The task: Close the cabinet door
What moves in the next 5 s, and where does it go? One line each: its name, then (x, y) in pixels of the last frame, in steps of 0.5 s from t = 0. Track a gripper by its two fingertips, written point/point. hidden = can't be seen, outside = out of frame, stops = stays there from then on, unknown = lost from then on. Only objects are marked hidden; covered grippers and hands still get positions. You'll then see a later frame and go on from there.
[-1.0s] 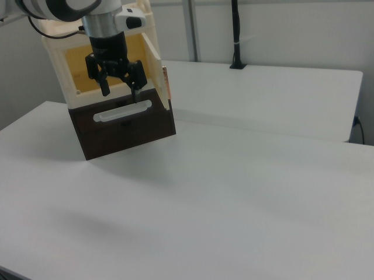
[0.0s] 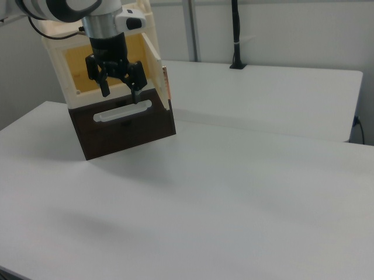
cream cabinet door with copper handle: (157, 71) (157, 71) (157, 71) (157, 71) (157, 71) (155, 72) (152, 73) (147, 74) (125, 71) (117, 68) (110, 64)
gripper: (137, 102)/(109, 96) (137, 102)/(109, 96) (138, 101)/(108, 98) (139, 103)/(120, 101) (159, 87)/(158, 87) (189, 79)/(189, 79) (192, 81)/(191, 81) (171, 80)/(171, 80) (144, 77)/(143, 77) (129, 75)/(129, 75) (129, 68)/(129, 68)

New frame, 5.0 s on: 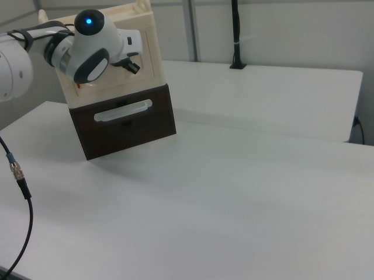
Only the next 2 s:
gripper: (129, 68)/(129, 68) (130, 77)/(129, 76) (131, 97)/(117, 92) (135, 104)/(108, 98) (132, 104)/(105, 98)

